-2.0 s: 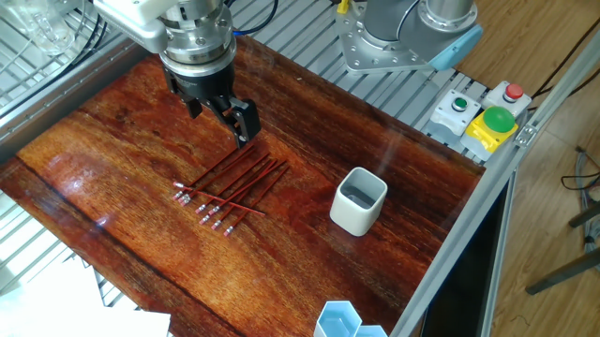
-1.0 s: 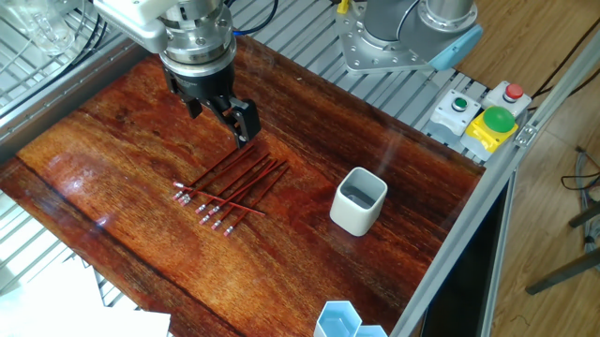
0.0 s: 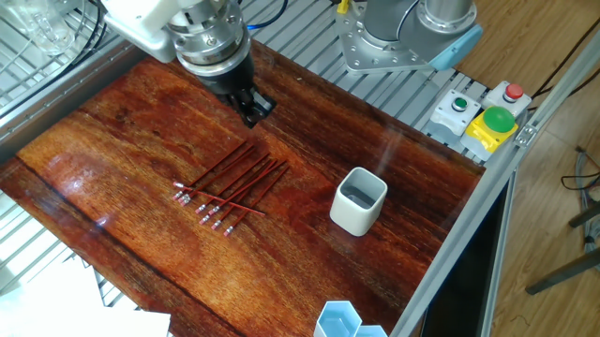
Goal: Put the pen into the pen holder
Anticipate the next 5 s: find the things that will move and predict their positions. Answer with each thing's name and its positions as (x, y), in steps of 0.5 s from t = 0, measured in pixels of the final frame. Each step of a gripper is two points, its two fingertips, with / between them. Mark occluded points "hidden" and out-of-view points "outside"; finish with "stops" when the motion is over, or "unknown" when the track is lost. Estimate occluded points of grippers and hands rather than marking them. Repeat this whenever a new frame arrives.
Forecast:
gripper: (253, 122)/(253, 121) (255, 120)/(254, 120) (256, 123)/(256, 123) (257, 125)/(256, 125) (253, 133)/(244, 128) (241, 143)/(222, 134) (230, 173)/(212, 163) (228, 195)/(212, 185) (233, 196)/(219, 185) (235, 196)/(222, 185) (240, 193)/(228, 182)

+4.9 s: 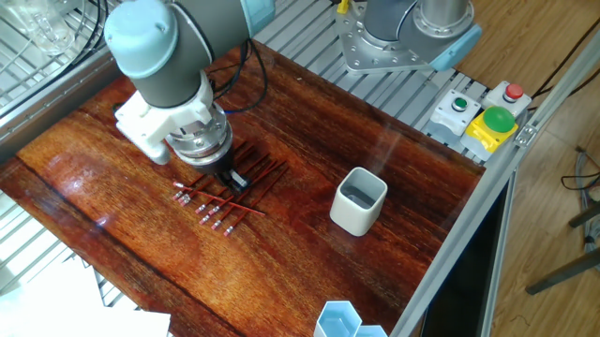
gripper: (239, 193)/(227, 183) (246, 193)/(233, 182) (247, 189)/(237, 181) (252, 190)/(239, 178) (241, 196)/(229, 186) (244, 194)/(231, 184) (243, 196)/(231, 186) (243, 198)/(232, 188) (240, 197)/(230, 188) stops

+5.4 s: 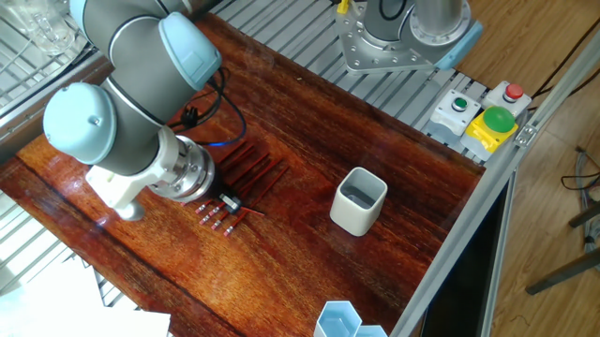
red pencil with pink eraser: (246, 186) (247, 185) (261, 182) (266, 177) (272, 171) (283, 167) (298, 162) (308, 157) (327, 156) (343, 170) (350, 184)
gripper: (235, 197)/(234, 196) (236, 196)/(236, 196) (250, 189)/(250, 189) (267, 181)/(267, 181) (260, 188)/(260, 188) (279, 162)/(279, 162) (303, 166)/(302, 166) (292, 169)/(291, 168) (317, 151)/(317, 150) (338, 178)/(337, 177) (347, 195)/(346, 194)

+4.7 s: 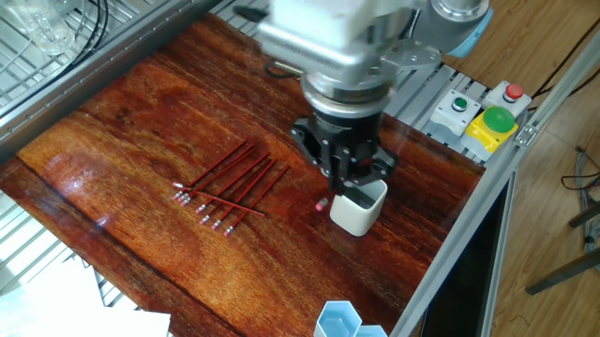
red pencil with pink eraser: (347, 179) (353, 188) (358, 189) (361, 183) (363, 176) (367, 170) (369, 170) (364, 177) (362, 181) (362, 185) (362, 189)
gripper: (342, 187)/(341, 187) (348, 195)/(348, 195) (354, 199)/(353, 199) (362, 187)/(361, 186) (365, 180)/(365, 180) (372, 170)/(372, 170) (375, 162)/(374, 161) (370, 168)/(369, 168) (365, 177)/(364, 176) (364, 182)/(364, 182) (365, 183)/(364, 183)

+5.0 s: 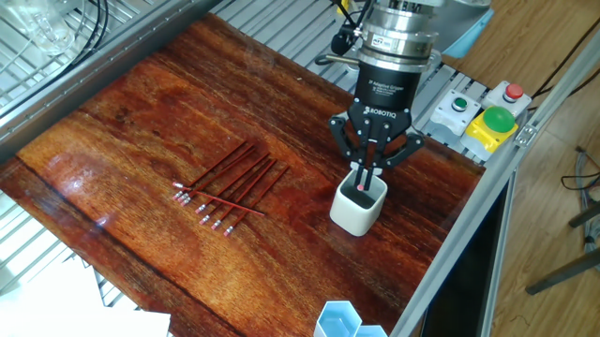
red pencil with pink eraser: (362, 189) (361, 188) (359, 185) (358, 184) (359, 191) (359, 198) (360, 205) stops
gripper: (365, 182)/(365, 182) (364, 181)/(363, 181) (362, 180)/(361, 179) (361, 179)/(360, 179) (374, 180)/(349, 174) (375, 179)/(348, 172) (358, 158)/(333, 151) (324, 146)/(300, 140) (338, 135)/(315, 126) (345, 124)/(322, 112) (347, 123)/(324, 111)

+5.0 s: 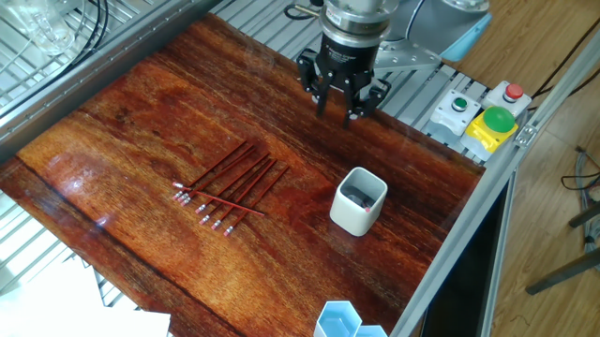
gripper: (348, 124)/(323, 113) (343, 120)/(323, 108) (295, 129)/(273, 116) (250, 132)/(227, 120) (237, 134)/(219, 121) (189, 154)/(171, 141) (170, 161)/(153, 148) (174, 166)/(161, 152) (184, 182)/(171, 170) (190, 176)/(188, 174) (210, 171)/(203, 165)

